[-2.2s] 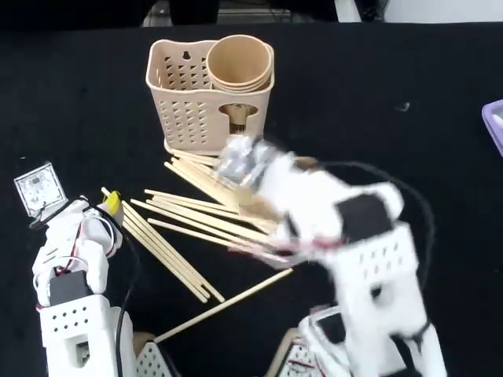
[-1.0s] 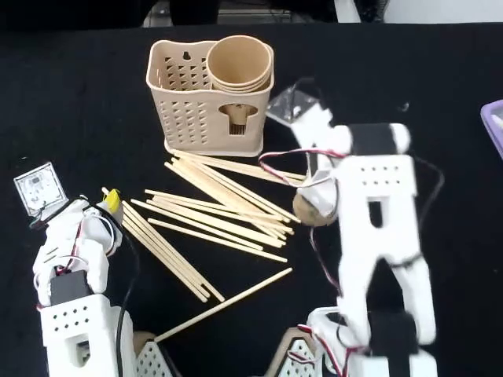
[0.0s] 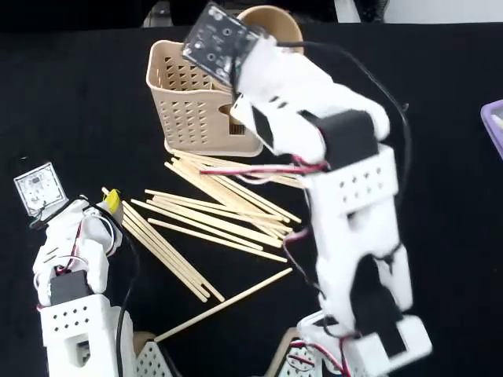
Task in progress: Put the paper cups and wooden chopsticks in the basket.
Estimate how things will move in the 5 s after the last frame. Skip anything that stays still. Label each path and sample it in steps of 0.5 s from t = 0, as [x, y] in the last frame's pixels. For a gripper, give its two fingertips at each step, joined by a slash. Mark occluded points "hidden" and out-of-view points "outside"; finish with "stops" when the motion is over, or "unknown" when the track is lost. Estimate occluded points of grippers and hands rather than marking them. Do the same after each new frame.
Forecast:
brown paper cup: [267, 46] [257, 46] [249, 50] [243, 59] [239, 64] stops
wooden chopstick: [223, 305] [223, 305] [223, 305] [223, 305] [223, 305] [223, 305] [223, 305] [227, 304] [229, 300] [230, 294] [236, 262]
wooden chopstick: [152, 251] [152, 251] [152, 251] [152, 251] [152, 251] [152, 251] [152, 251] [152, 251] [149, 248] [145, 242] [143, 240]
right gripper: [244, 51]/[251, 46] [233, 49]/[239, 44] [226, 52]/[237, 45] [222, 60]/[239, 50] [218, 137]/[231, 123] [238, 251]/[242, 232] [256, 298]/[256, 275] [261, 295]/[261, 281] [263, 293]/[263, 286] [261, 295]/[262, 287] [261, 270]/[262, 264]

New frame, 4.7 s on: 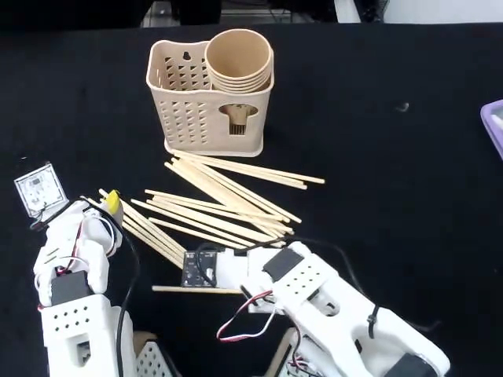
wooden chopstick: [230, 291] [238, 244] [204, 219] [196, 237] [189, 254] [182, 244] [180, 243] [169, 255] [200, 240] [235, 222] [232, 225]
wooden chopstick: [143, 240] [143, 240] [143, 240] [143, 240] [143, 240] [143, 240] [143, 240] [139, 257] [134, 254] [130, 248] [130, 249]
wooden chopstick: [155, 239] [155, 239] [155, 239] [155, 239] [155, 239] [155, 239] [155, 239] [152, 254] [173, 250] [197, 242] [196, 247]
wooden chopstick: [169, 240] [169, 240] [169, 240] [170, 242] [170, 244] [171, 244] [171, 244] [163, 256] [203, 249] [249, 245] [250, 272]
left gripper: [106, 228]/[99, 231] [106, 228]/[99, 231] [71, 229]/[64, 233] [69, 226]/[62, 230] [67, 222]/[60, 226] stops
right gripper: [261, 295]/[261, 288] [258, 254]/[260, 247] [224, 232]/[228, 226] [211, 247]/[216, 239] [199, 261]/[204, 252] [207, 258]/[214, 241] [194, 273]/[203, 252] [192, 273]/[197, 263] [227, 257]/[231, 249] [262, 241]/[267, 232] [240, 254]/[248, 237]

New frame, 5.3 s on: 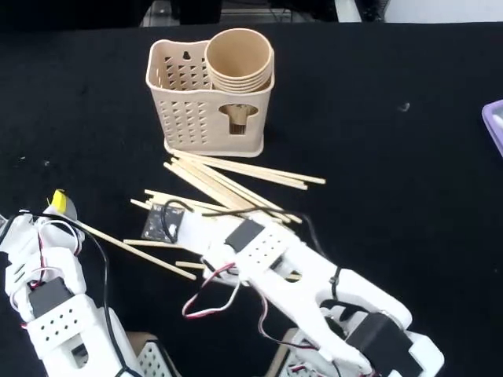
wooden chopstick: [196, 247] [196, 247] [195, 256] [193, 260] [198, 249] [207, 225] [207, 185] [176, 84] [163, 34] [162, 18] [164, 28]
wooden chopstick: [250, 272] [250, 272] [248, 274] [246, 275] [252, 267] [263, 255] [260, 224] [205, 120] [180, 66] [175, 44] [177, 51]
right gripper: [223, 267]/[229, 247] [215, 258]/[220, 246] [211, 259]/[215, 250] [200, 273]/[206, 258] [204, 263]/[209, 251] [216, 239]/[222, 231] [217, 197]/[223, 192] [171, 84]/[181, 80] [152, 28]/[163, 25] [151, 9]/[161, 7] [152, 5]/[166, 2]

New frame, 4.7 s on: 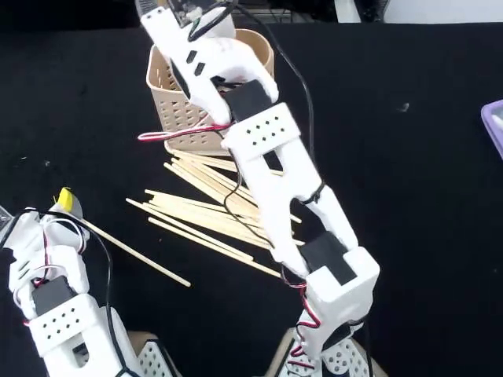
wooden chopstick: [130, 251] [130, 251] [130, 251] [130, 251] [130, 251] [130, 251] [130, 251] [130, 251] [109, 240] [66, 187] [88, 108]
wooden chopstick: [161, 12] [165, 39] [170, 63] [173, 74] [175, 82] stops
wooden chopstick: [173, 35] [180, 62] [186, 85] [191, 98] [194, 108] stops
left gripper: [72, 219]/[64, 223] [72, 219]/[64, 223] [72, 219]/[65, 223] [75, 219]/[68, 223] [81, 220]/[74, 224] [104, 229]/[94, 232] [114, 232]/[94, 234] [124, 234]/[94, 236] [111, 236]/[105, 237] [64, 174]/[58, 177] [82, 87]/[75, 91]
right gripper: [151, 2]/[160, 0] [153, 7]/[169, 3] [172, 27]/[194, 20] [262, 101]/[284, 98] [334, 172]/[355, 172] [334, 226]/[351, 227] stops

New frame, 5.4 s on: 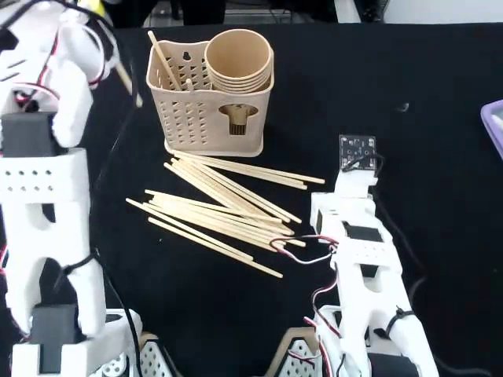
wooden chopstick: [106, 46] [138, 22] [161, 51] [174, 101] stops
left gripper: [96, 17]/[89, 21] [135, 8]/[128, 12] [152, 24]/[145, 27] [156, 27]/[137, 38] [97, 168]/[80, 177] [126, 209]/[112, 218] [119, 210]/[105, 219] [112, 210]/[99, 220] stops
right gripper: [334, 226]/[351, 227] [334, 226]/[351, 227] [334, 226]/[351, 227] [334, 226]/[351, 227] [333, 227]/[351, 228] [310, 229]/[328, 225] [267, 253]/[281, 241] [244, 265]/[256, 251] [237, 264]/[246, 251] [234, 262]/[243, 249] [233, 264]/[242, 249]

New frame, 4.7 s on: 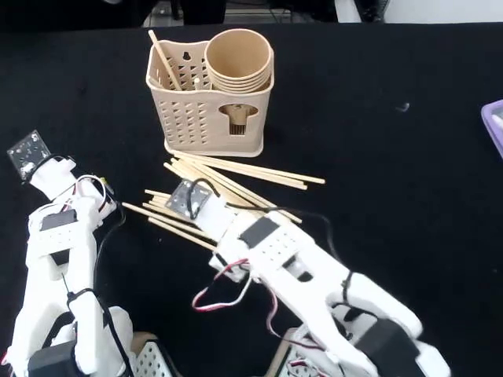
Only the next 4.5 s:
wooden chopstick: [215, 249] [215, 249] [215, 249] [212, 253] [188, 183] [159, 94] [148, 50] [151, 37] [151, 40] [157, 35]
wooden chopstick: [188, 229] [188, 229] [189, 230] [185, 234] [170, 165] [152, 78] [147, 37] [152, 29] [153, 33] [160, 29]
right gripper: [233, 262]/[243, 248] [232, 265]/[242, 250] [231, 261]/[236, 252] [228, 263]/[232, 257] [204, 200]/[210, 194] [174, 121]/[183, 114] [157, 70]/[167, 63] [151, 41]/[161, 36] [150, 42]/[160, 37] [152, 41]/[169, 33]

